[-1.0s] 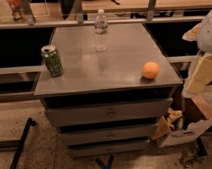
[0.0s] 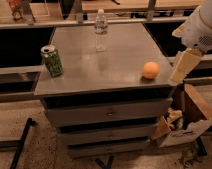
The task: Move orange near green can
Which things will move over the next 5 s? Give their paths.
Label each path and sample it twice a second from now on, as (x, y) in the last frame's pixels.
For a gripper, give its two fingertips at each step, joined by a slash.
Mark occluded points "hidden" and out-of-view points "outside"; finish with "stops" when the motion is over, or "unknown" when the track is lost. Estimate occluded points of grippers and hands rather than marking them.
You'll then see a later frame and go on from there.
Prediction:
orange: (151, 70) (151, 70) (151, 70) (151, 70) (151, 70) (150, 71) (149, 71) (146, 68) (135, 58) (111, 57) (91, 60)
robot gripper: (171, 83)/(173, 34) (163, 79)/(167, 38) (154, 82)/(161, 44) (149, 85)/(156, 49) (145, 85)/(151, 57) (144, 80)/(147, 63) (144, 80)/(146, 63) (142, 77)/(143, 60) (131, 68)/(131, 49) (109, 68)/(106, 48) (89, 70)/(86, 51)

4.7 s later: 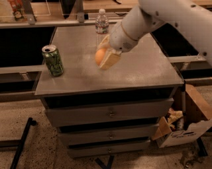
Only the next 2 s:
orange: (103, 57) (84, 62) (76, 63) (73, 63) (69, 63)
robot gripper: (102, 68)/(98, 48) (83, 72)/(79, 52) (74, 73)/(71, 54) (71, 73)/(68, 54) (67, 73)/(65, 54)

